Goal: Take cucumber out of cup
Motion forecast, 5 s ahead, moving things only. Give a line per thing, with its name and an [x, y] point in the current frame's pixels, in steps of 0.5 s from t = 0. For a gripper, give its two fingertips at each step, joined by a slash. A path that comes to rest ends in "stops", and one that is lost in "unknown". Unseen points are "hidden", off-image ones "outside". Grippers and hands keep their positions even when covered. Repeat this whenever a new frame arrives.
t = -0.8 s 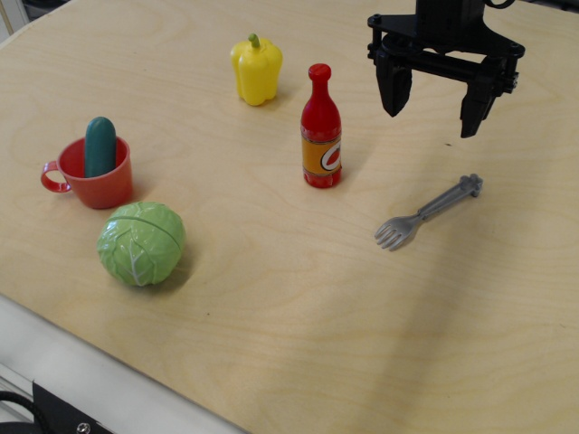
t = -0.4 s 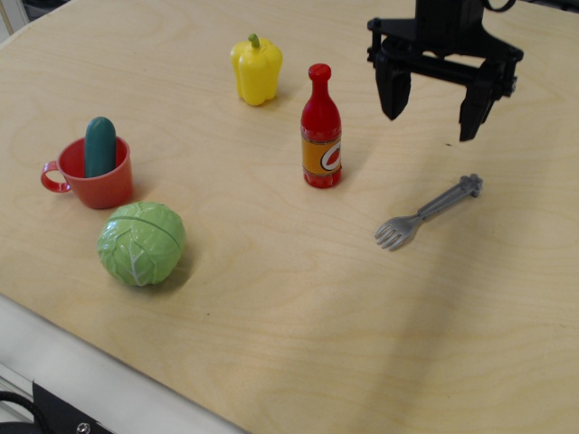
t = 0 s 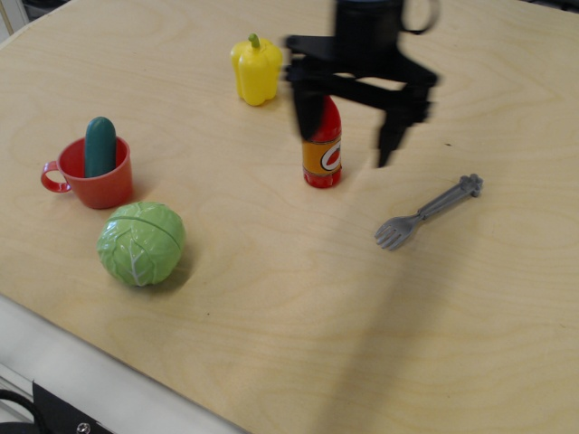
green toy cucumber: [100, 157] [100, 157] [100, 157] [100, 157] [102, 158] [111, 143] [124, 117] [137, 91] [191, 115] [226, 161] [241, 191]
black robot gripper: [308, 140]/[382, 165] [152, 139]/[228, 153] [75, 128]/[147, 138] [59, 128]/[125, 137] [74, 138]/[124, 145] [91, 126]/[127, 132] [104, 98]/[142, 105] [118, 71]/[157, 78] [172, 99]/[210, 101] [205, 150]/[240, 143] [212, 186]/[242, 175]

